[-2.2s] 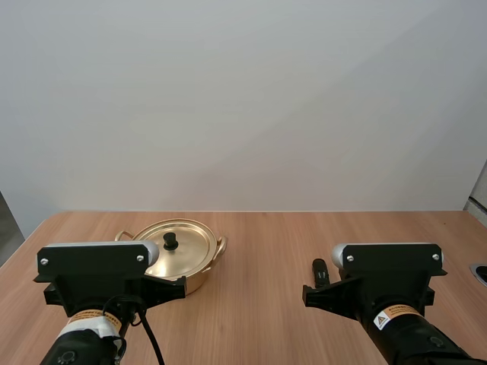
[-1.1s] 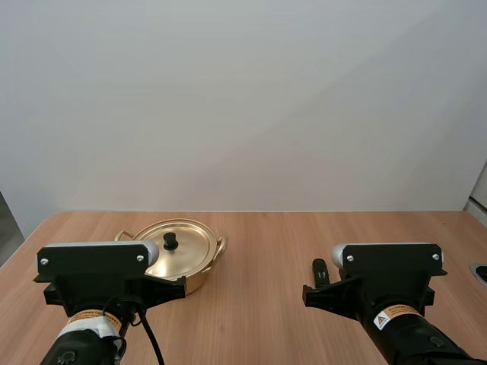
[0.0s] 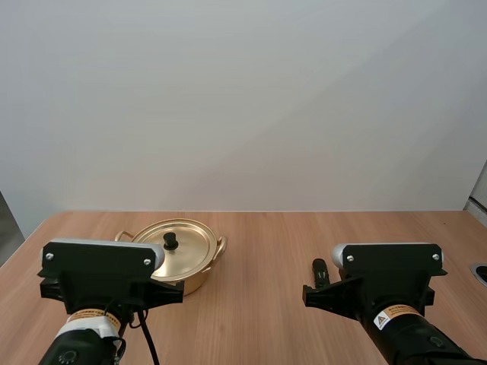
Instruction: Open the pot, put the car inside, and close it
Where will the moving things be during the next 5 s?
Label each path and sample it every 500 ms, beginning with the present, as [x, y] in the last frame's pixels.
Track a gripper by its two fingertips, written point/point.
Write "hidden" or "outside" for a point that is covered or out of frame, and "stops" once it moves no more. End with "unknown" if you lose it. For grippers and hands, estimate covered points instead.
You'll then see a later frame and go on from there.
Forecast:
robot's left gripper: [136, 255]/[136, 255] [111, 170]/[111, 170] [112, 164]/[112, 164] [138, 183]/[138, 183] [167, 173]/[167, 173] [149, 214]/[149, 214] [157, 224]/[176, 231] [156, 225]/[181, 234] [158, 231]/[184, 239] [160, 234]/[185, 243] [160, 236]/[185, 245]
robot's right gripper: [347, 270]/[347, 270] [347, 270]/[347, 270] [347, 270]/[347, 270] [343, 267]/[343, 267] [347, 268]/[347, 268] [362, 256]/[362, 256] [363, 256]/[363, 256] [364, 256]/[364, 256] stops

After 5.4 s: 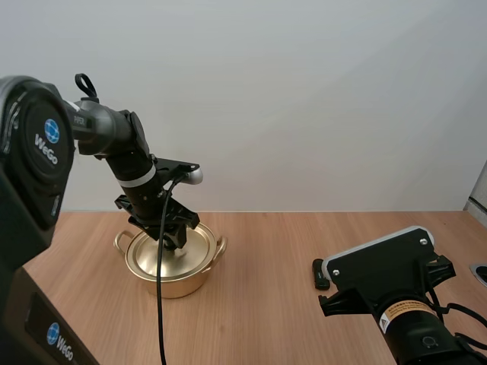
robot's left gripper: [161, 237]/[185, 245] [168, 242]/[179, 246] [166, 224]/[177, 228] [158, 37]/[176, 42] outside outside outside outside outside outside outside
robot's right gripper: [367, 257]/[367, 257] [367, 258]/[367, 258] [367, 258]/[367, 258] [368, 255]/[368, 255] [370, 260]/[370, 260] [364, 215]/[364, 215] [346, 185]/[346, 185] [331, 239]/[331, 239] [313, 275]/[338, 267] [305, 273]/[330, 266] [308, 279]/[329, 273]

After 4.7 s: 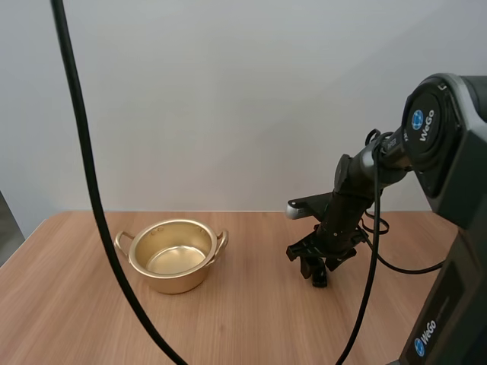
black toy car: [319, 272] [323, 272] [317, 217] [249, 190] [180, 192] [179, 242] [181, 257] [178, 259] stops
robot's right gripper: [304, 275]/[330, 269] [313, 275]/[327, 270] [311, 230]/[325, 225] [232, 133]/[247, 128] [165, 192]/[177, 182] [172, 257]/[182, 247] [173, 264]/[183, 253] [169, 266]/[183, 252] [166, 230]/[174, 222] [247, 93]/[247, 93] [350, 86]/[350, 86]

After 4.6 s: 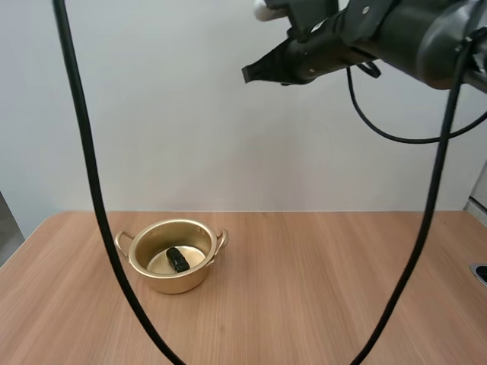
gold pot lid with black knob: hidden hidden hidden hidden hidden hidden [155, 124] [166, 188] [173, 240] [170, 243] [167, 245]
robot's left gripper: outside outside outside outside outside outside [150, 166]/[164, 171] [160, 214]/[173, 218] [166, 235]/[178, 237] [164, 237]/[175, 240] [163, 244]/[178, 248]
robot's right gripper: [268, 75]/[268, 75] [360, 97]/[360, 97] [346, 177]/[346, 177] [346, 213]/[346, 213] [351, 211]/[351, 211] [358, 191]/[358, 191] [371, 169]/[371, 169] stops

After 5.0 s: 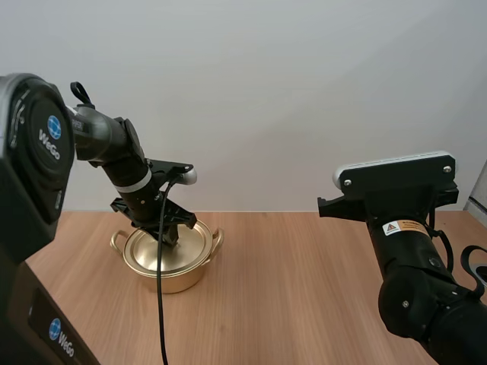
robot's left gripper: [163, 244]/[178, 248] [157, 225]/[186, 232] [147, 148]/[184, 152] [105, 142]/[152, 148] [97, 202]/[148, 206] [113, 227]/[162, 232] [117, 254]/[163, 261] [114, 257]/[160, 257] [115, 257]/[158, 257] [134, 259]/[135, 259] [134, 259]/[134, 259]

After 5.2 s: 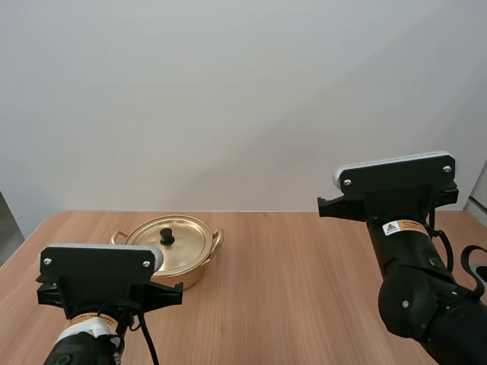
robot's left gripper: [132, 260]/[132, 260] [132, 261]/[132, 261] [147, 258]/[147, 258] stops
robot's right gripper: [371, 169]/[371, 169] [371, 169]/[371, 169] [371, 169]/[371, 169] [371, 169]/[371, 169] [403, 143]/[403, 143] [363, 179]/[363, 179] [346, 248]/[346, 248] [346, 244]/[346, 244] [348, 271]/[348, 271] stops

